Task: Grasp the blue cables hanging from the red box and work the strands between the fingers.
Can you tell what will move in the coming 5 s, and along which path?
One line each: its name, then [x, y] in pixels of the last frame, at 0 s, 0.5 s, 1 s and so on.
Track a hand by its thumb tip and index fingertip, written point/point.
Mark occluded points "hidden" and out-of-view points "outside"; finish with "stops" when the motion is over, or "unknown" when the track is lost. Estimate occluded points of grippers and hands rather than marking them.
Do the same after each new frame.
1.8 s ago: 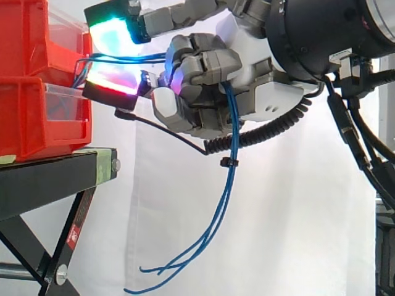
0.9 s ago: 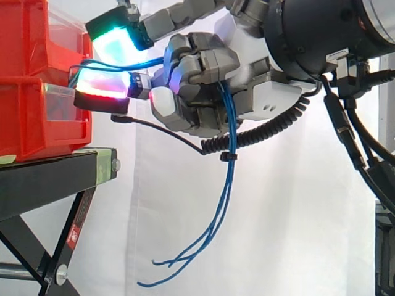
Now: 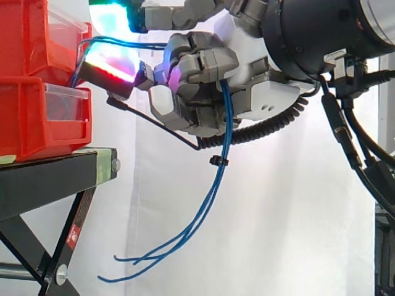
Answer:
five-fingered robot hand: [103, 30]/[102, 49] [109, 44]/[100, 61] [101, 18]/[98, 54] [102, 29]/[96, 59] [103, 39]/[94, 64] [104, 49]/[92, 69] [105, 48]/[91, 68] [106, 47]/[91, 68] [106, 50]/[91, 70] [106, 51]/[92, 71] [111, 52]/[93, 72]

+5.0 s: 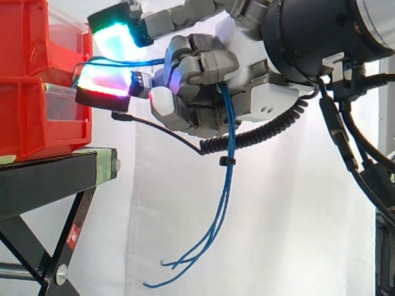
blue cable bundle: [232, 136] [239, 137] [246, 137] [248, 138] [251, 138] [251, 137] [247, 137] [248, 137] [251, 137] [250, 137] [247, 136]
five-fingered robot hand: [111, 52]/[93, 72] [120, 57]/[100, 75] [130, 63]/[107, 78] [135, 64]/[111, 78] [138, 63]/[116, 77] [135, 60]/[121, 74] [129, 60]/[124, 71] [135, 64]/[124, 74] [139, 68]/[117, 78] [136, 69]/[111, 79] [133, 64]/[110, 76]

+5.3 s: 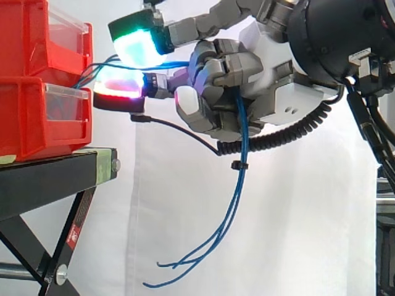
blue cable bundle: [245, 136] [240, 133] [239, 132] [238, 131] [242, 131] [246, 131] [250, 131] [255, 130] [263, 127] [270, 138] [272, 142]
five-fingered robot hand: [130, 59]/[110, 75] [131, 58]/[106, 70] [130, 51]/[103, 65] [130, 47]/[104, 59] [135, 19]/[110, 51] [138, 21]/[117, 54] [140, 32]/[123, 59] [144, 43]/[130, 62] [154, 29]/[139, 63] [172, 41]/[155, 84] [178, 47]/[160, 89]

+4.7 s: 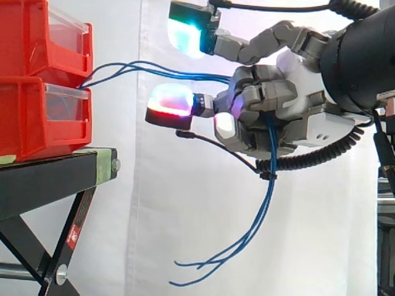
blue cable bundle: [273, 143] [271, 141] [262, 117] [255, 119] [253, 120] [252, 121] [252, 122] [251, 122] [250, 121] [248, 119] [247, 118]
five-fingered robot hand: [180, 45]/[162, 92] [178, 49]/[159, 88] [157, 30]/[144, 58] [140, 22]/[138, 52] [134, 37]/[135, 56] [135, 48]/[131, 60] [136, 48]/[126, 62] [137, 48]/[122, 65] [136, 45]/[123, 61] [133, 40]/[128, 53] [133, 29]/[132, 44]

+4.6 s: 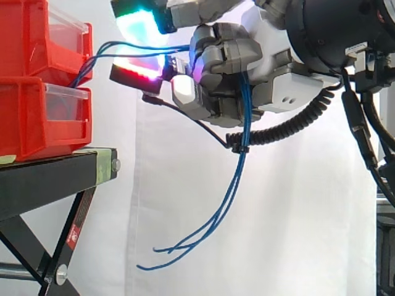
blue cable bundle: [248, 119] [247, 117] [246, 116] [246, 114] [245, 113] [245, 114] [244, 115] [243, 116] [239, 113] stops
five-fingered robot hand: [133, 39]/[129, 51] [133, 27]/[132, 42] [134, 14]/[136, 32] [135, 2]/[139, 23] [143, 0]/[150, 14] [140, 0]/[146, 16] [130, 3]/[138, 27] [120, 6]/[129, 39] [110, 15]/[122, 34] [113, 22]/[121, 37] [128, 28]/[119, 43]

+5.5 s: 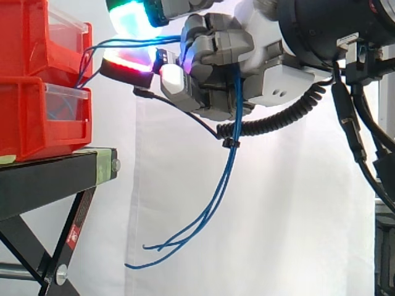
blue cable bundle: [239, 115] [238, 115] [228, 113] [206, 111] [202, 111] [204, 114] [206, 117] [225, 121] [229, 118] stops
five-fingered robot hand: [125, 30]/[118, 45] [125, 31]/[117, 45] [122, 25]/[109, 36] [102, 15]/[88, 24] [91, 8]/[78, 24] [93, 15]/[76, 27] [98, 27]/[75, 30] [110, 34]/[92, 36] [130, 0]/[99, 31] [112, 16]/[102, 34] [121, 38]/[100, 36]

